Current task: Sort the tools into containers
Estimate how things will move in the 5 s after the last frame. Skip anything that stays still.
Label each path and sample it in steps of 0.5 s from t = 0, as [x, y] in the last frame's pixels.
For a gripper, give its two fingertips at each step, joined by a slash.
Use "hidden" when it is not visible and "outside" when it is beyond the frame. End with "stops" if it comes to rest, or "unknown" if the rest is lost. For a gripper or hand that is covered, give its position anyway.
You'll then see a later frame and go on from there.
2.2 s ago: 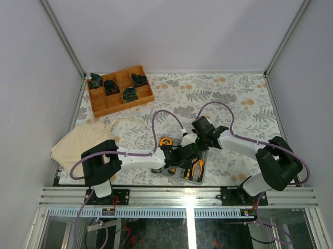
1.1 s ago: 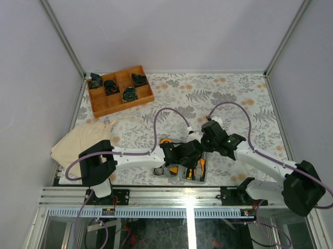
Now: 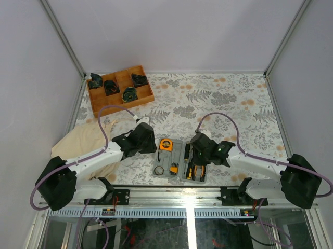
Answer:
grey hinged tool case: [181, 161] [181, 161] [181, 161] [179, 160] [178, 160] [177, 160] [179, 158] [186, 152] stops
robot's left gripper: [151, 148]/[156, 147] [150, 149]/[155, 149] [151, 150]/[156, 149] [151, 150]/[156, 150] [149, 148]/[154, 148] [147, 148]/[153, 148] [146, 148]/[153, 147] [147, 147]/[155, 145] [152, 144]/[158, 144] [154, 146]/[159, 145] [159, 147]/[159, 147]
robot's right gripper: [192, 163]/[193, 163] [191, 162]/[193, 162] [190, 162]/[192, 162] [189, 163]/[189, 163] [189, 163]/[189, 163] [189, 163]/[189, 163] [191, 159]/[191, 159] [192, 150]/[196, 149] [202, 148]/[206, 147] [205, 147]/[210, 147] [211, 150]/[216, 151]

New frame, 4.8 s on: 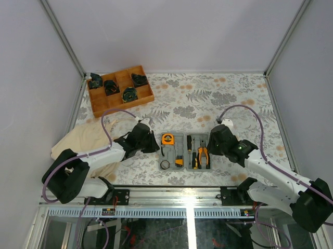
grey hinged tool case: [186, 152] [185, 153] [185, 154] [185, 154] [185, 153] [185, 151] [183, 149] [180, 150] [177, 151] [175, 153] [174, 154]
robot's right gripper: [208, 147]/[213, 148] [211, 152]/[216, 153] [206, 148]/[211, 150] [203, 149]/[208, 152] [204, 148]/[207, 150] [203, 145]/[208, 147] [200, 139]/[203, 141] [192, 142]/[195, 143] [184, 143]/[187, 144] [175, 152]/[179, 153] [168, 152]/[171, 152]

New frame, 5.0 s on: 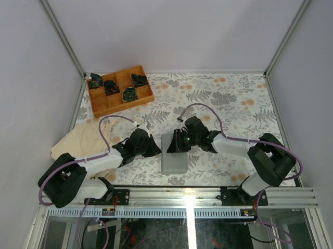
robot's left gripper: [161, 151]/[161, 151] [160, 152]/[160, 152] [159, 149]/[163, 149] [154, 154]/[167, 151] [159, 157]/[170, 155] [161, 156]/[170, 154] [162, 155]/[170, 154] [163, 155]/[170, 154] [163, 155]/[170, 154] [159, 141]/[171, 140] [138, 124]/[158, 124]
robot's right gripper: [168, 151]/[171, 151] [174, 148]/[178, 147] [173, 148]/[177, 147] [173, 148]/[177, 147] [173, 148]/[177, 147] [174, 148]/[178, 147] [174, 148]/[178, 147] [174, 148]/[178, 147] [174, 148]/[178, 147] [178, 141]/[187, 138] [199, 127]/[218, 123]

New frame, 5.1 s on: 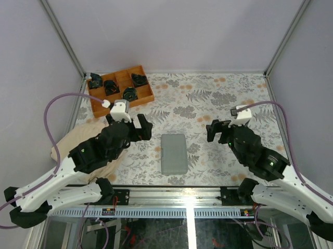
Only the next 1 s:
robot's left gripper: [131, 123]/[152, 124] [112, 128]/[132, 126] [115, 132]/[135, 129]
robot's right gripper: [207, 125]/[227, 122] [219, 128]/[238, 127] [221, 129]/[240, 129]

